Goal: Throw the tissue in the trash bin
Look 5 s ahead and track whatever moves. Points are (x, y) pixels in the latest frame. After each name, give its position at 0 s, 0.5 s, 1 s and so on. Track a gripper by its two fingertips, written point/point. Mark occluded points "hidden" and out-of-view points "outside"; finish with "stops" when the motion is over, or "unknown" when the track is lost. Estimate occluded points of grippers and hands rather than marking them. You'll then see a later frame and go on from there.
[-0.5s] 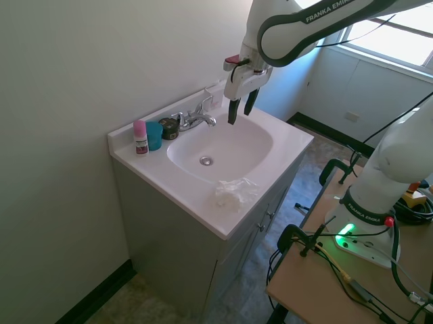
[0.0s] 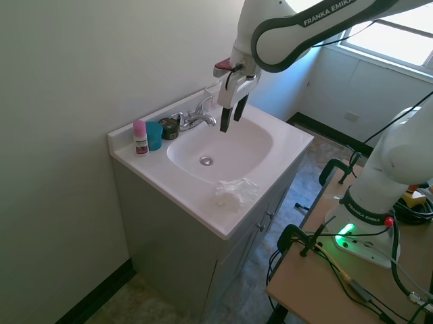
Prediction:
crumpled white tissue: (235, 193) (235, 193) (235, 193) (237, 193) (239, 191) (232, 176) (229, 144) (259, 43) (282, 62) (272, 93) (267, 100)
robot gripper: (223, 132)/(236, 121) (226, 167)/(237, 152) (229, 202)/(238, 183) (230, 206)/(239, 188) (232, 202)/(235, 195) (226, 182)/(229, 178) (224, 145)/(227, 143) (254, 46)/(257, 46) (279, 62)/(282, 63) (269, 93)/(272, 94) (262, 100)/(269, 102)

